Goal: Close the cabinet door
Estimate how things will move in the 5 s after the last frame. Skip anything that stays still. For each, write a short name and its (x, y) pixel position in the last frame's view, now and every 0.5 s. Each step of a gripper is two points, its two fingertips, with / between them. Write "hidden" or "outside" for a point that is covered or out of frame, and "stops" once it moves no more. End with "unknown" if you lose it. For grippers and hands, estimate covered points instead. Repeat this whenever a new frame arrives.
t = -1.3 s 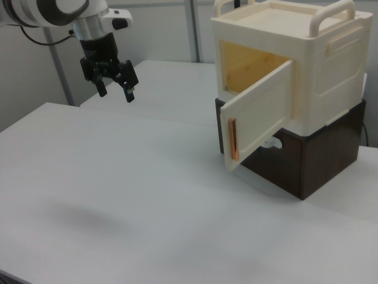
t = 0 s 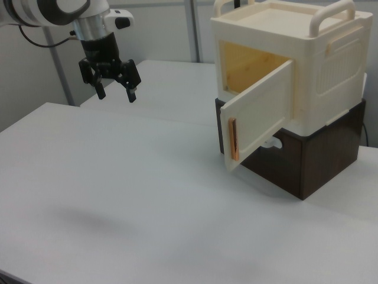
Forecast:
cream cabinet door with copper handle: (258, 114) (258, 114) (258, 114) (258, 114) (257, 113) (255, 112) (249, 106) (240, 92) (247, 86) (254, 81) (256, 79)
gripper: (133, 101)/(105, 98) (137, 102)/(109, 100) (169, 99)/(169, 99) (219, 93)/(219, 93) (253, 108)/(253, 108) (275, 134)/(274, 134) (258, 128)/(258, 128) (256, 99)/(256, 99) (263, 84)/(263, 84) (270, 81)/(270, 81) (250, 98)/(250, 98)

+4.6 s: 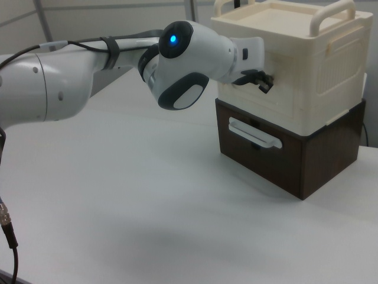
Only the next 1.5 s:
gripper: (270, 81)/(270, 81) (239, 105)/(239, 105) (156, 112)/(156, 112) (124, 99)/(106, 92)

